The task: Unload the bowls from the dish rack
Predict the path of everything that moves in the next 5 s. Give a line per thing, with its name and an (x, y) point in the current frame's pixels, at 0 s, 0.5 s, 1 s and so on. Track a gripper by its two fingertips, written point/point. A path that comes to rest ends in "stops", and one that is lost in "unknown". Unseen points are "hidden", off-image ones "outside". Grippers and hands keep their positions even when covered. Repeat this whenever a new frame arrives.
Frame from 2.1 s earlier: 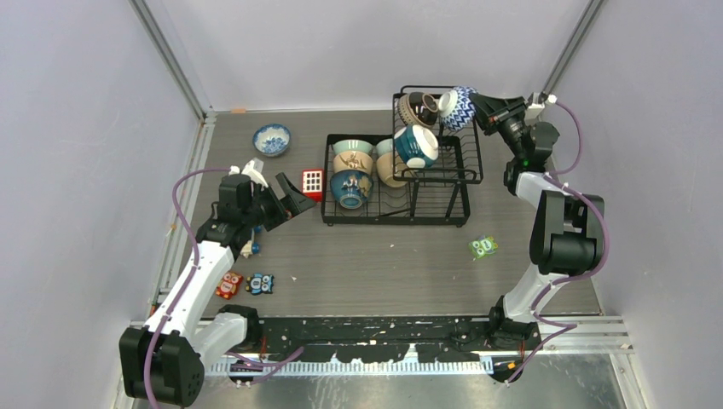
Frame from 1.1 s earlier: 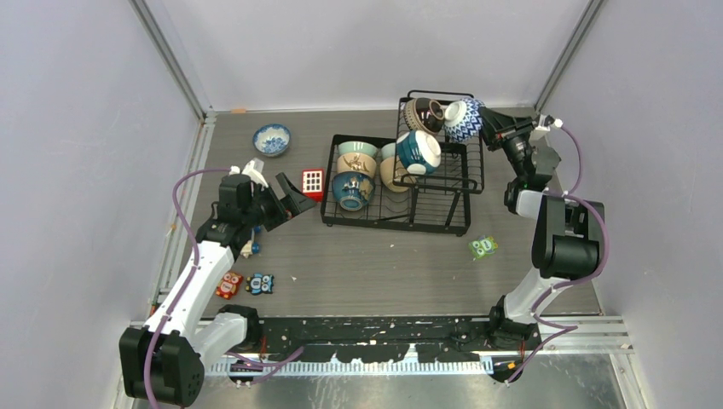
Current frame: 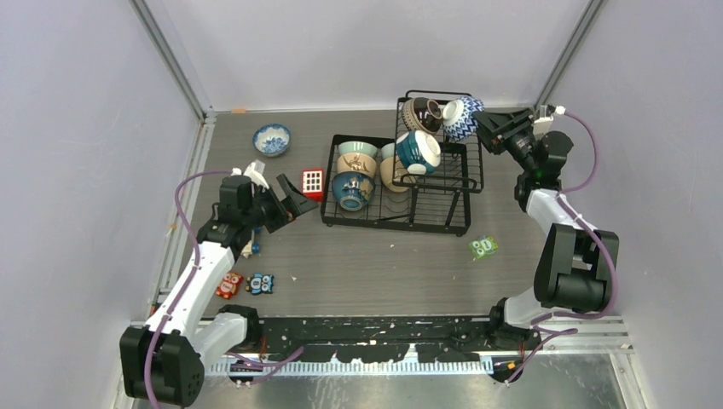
blue zigzag bowl with red inside: (462, 118) (462, 115) (462, 114) (458, 121) (457, 125) (463, 121) (478, 104) (457, 114) (418, 148) (388, 227) (380, 265)
robot's left gripper: (295, 217)/(315, 203) (295, 217)/(315, 203) (295, 216)/(315, 203) (295, 216)/(315, 203) (295, 216)/(315, 203) (295, 216)/(315, 203) (295, 216)/(315, 203) (292, 218)/(313, 203) (274, 206)/(298, 188) (286, 189)/(307, 178) (305, 212)/(333, 220)
robot's right gripper: (472, 114)/(471, 123) (466, 110)/(465, 117) (464, 108)/(464, 112) (466, 108)/(465, 111) (465, 114)/(465, 115) (473, 109)/(473, 110) (492, 89)/(491, 90) (474, 66)/(474, 67) (409, 146)/(410, 146) (373, 254)/(374, 252) (374, 290)/(374, 288)

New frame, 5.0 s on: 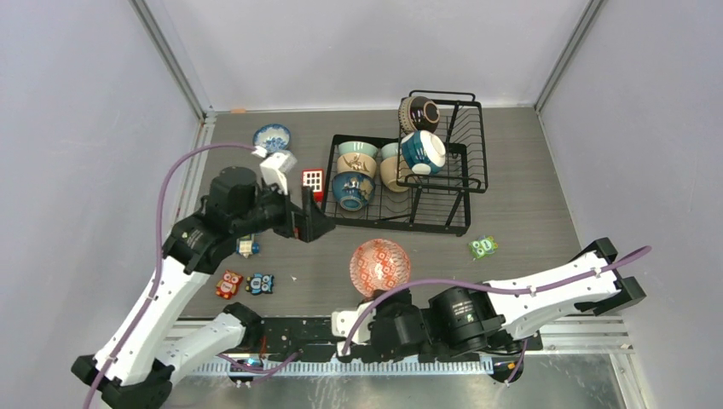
blue zigzag bowl with red inside: (380, 268) (383, 279) (377, 288) (374, 293) (372, 295) (370, 296) (368, 296) (368, 293) (363, 284) (338, 243) (308, 233)
robot's left gripper: (306, 214)/(334, 223) (329, 226)/(358, 251) (334, 242)/(354, 267) (333, 239)/(355, 270) (336, 244)/(356, 278) (355, 267)/(366, 290) (357, 270)/(362, 279) (359, 275)/(360, 277) (354, 268)/(355, 269) (317, 233)/(318, 233) (285, 238)/(286, 237)
robot's right gripper: (375, 291)/(375, 290) (383, 300)/(383, 298) (377, 312)/(377, 310) (377, 316)/(376, 315) (373, 319)/(373, 317) (369, 320)/(369, 318) (369, 320)/(369, 318) (368, 320)/(367, 318) (369, 341)/(359, 297) (328, 287)/(356, 250) (317, 241)/(353, 227)

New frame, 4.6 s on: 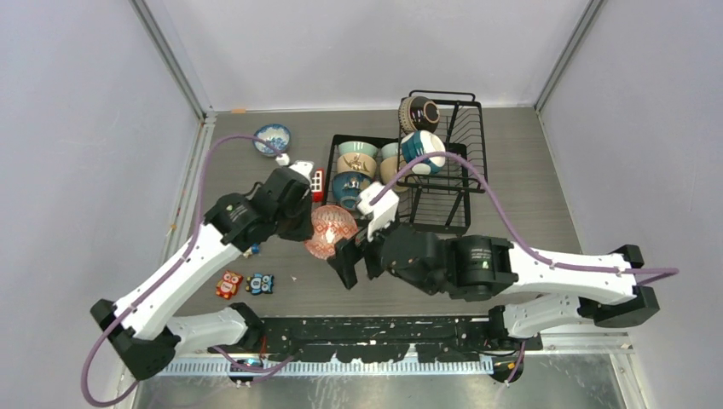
blue zigzag bowl with red inside: (331, 232) (300, 234) (299, 234) (302, 237) (306, 240) (308, 242) stops
robot's left gripper: (309, 230)/(311, 230) (284, 244)/(285, 243) (284, 247)/(286, 246) (285, 247)/(286, 246) (279, 240)/(295, 234) (285, 239)/(295, 238) (290, 243)/(300, 242) (290, 243)/(298, 242) (287, 242)/(298, 241) (287, 238)/(297, 237) (291, 239)/(292, 238)
robot's right gripper: (328, 261)/(362, 233) (321, 232)/(354, 222) (305, 222)/(329, 217) (323, 230)/(330, 228) (331, 233)/(332, 232) stops

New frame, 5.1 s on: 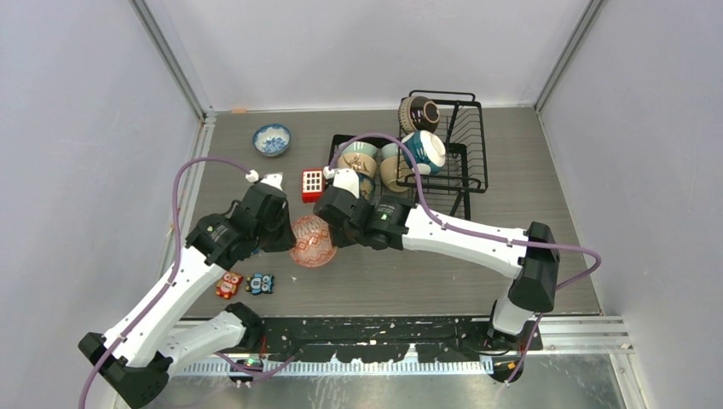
blue zigzag bowl with red inside: (313, 241) (303, 229) (260, 184) (230, 154) (228, 149) (233, 145) stops
robot's left gripper: (291, 239)/(293, 239) (283, 231)/(284, 231) (241, 190)/(242, 189) (217, 170)/(218, 169) (218, 166)/(218, 165) (222, 161)/(223, 161) (225, 160)/(227, 158) (226, 167)/(232, 157) (218, 157)/(232, 131) (267, 169)/(293, 152) (310, 182)/(334, 171)
robot's right gripper: (334, 235)/(336, 234) (321, 234)/(357, 222) (371, 274)/(396, 252) (379, 285)/(402, 260) (380, 283)/(403, 256) (378, 279)/(403, 253) (377, 277)/(402, 251) (377, 276)/(402, 251) (373, 260)/(400, 234) (394, 164)/(437, 146) (455, 142)/(492, 155)

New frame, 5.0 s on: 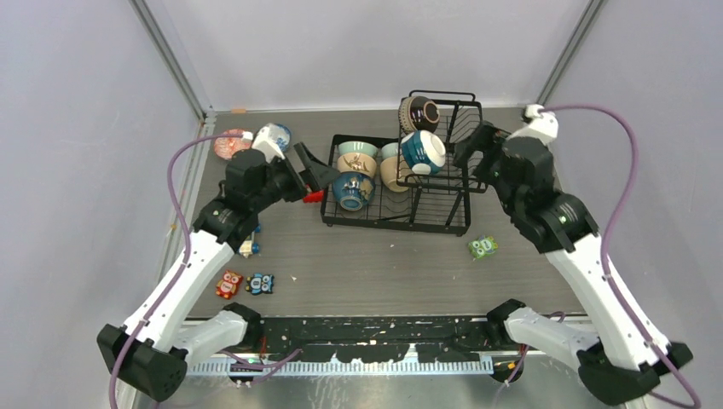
teal and white bowl: (423, 153) (423, 153) (423, 153) (423, 153) (423, 153) (423, 153) (423, 153) (423, 152) (426, 151) (432, 151) (437, 150)
robot's left gripper: (313, 181)/(337, 171) (367, 164)/(384, 151) (390, 163)/(403, 149) (398, 162)/(409, 148) (406, 161)/(415, 147) (410, 158)/(416, 147) (414, 156)/(418, 147) (418, 151)/(419, 146) (421, 146)/(422, 143) (433, 143)/(433, 141) (439, 142)/(439, 140)
robot's right gripper: (458, 144)/(495, 158) (498, 161)/(526, 182) (484, 187)/(508, 203) (481, 188)/(505, 203) (477, 187)/(501, 201) (475, 187)/(500, 201) (474, 188)/(499, 201) (475, 188)/(501, 201) stops

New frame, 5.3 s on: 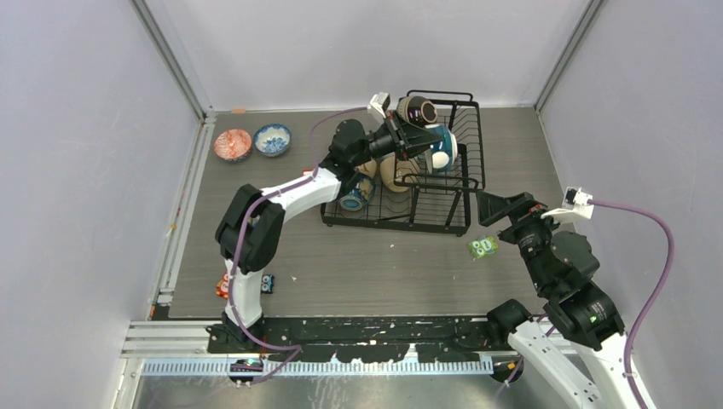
teal and white bowl: (439, 148) (436, 142) (432, 137) (363, 158) (330, 214) (338, 254) (336, 276) (344, 292) stops
robot's left gripper: (442, 138)/(442, 137) (446, 123)/(446, 122) (435, 132)/(435, 131) (365, 164)/(366, 165) (336, 245)/(336, 248) (330, 274)/(329, 277) (323, 290)/(321, 292) (331, 305)/(329, 307) (331, 310)/(329, 311) stops
robot's right gripper: (478, 191)/(506, 203) (479, 191)/(507, 202) (490, 184)/(519, 193) (468, 173)/(497, 170) (395, 188)/(423, 177) (374, 215)/(405, 196) (366, 247)/(392, 221) (346, 267)/(363, 246) (347, 272)/(360, 256) (352, 275)/(361, 264) (352, 278)/(358, 270)

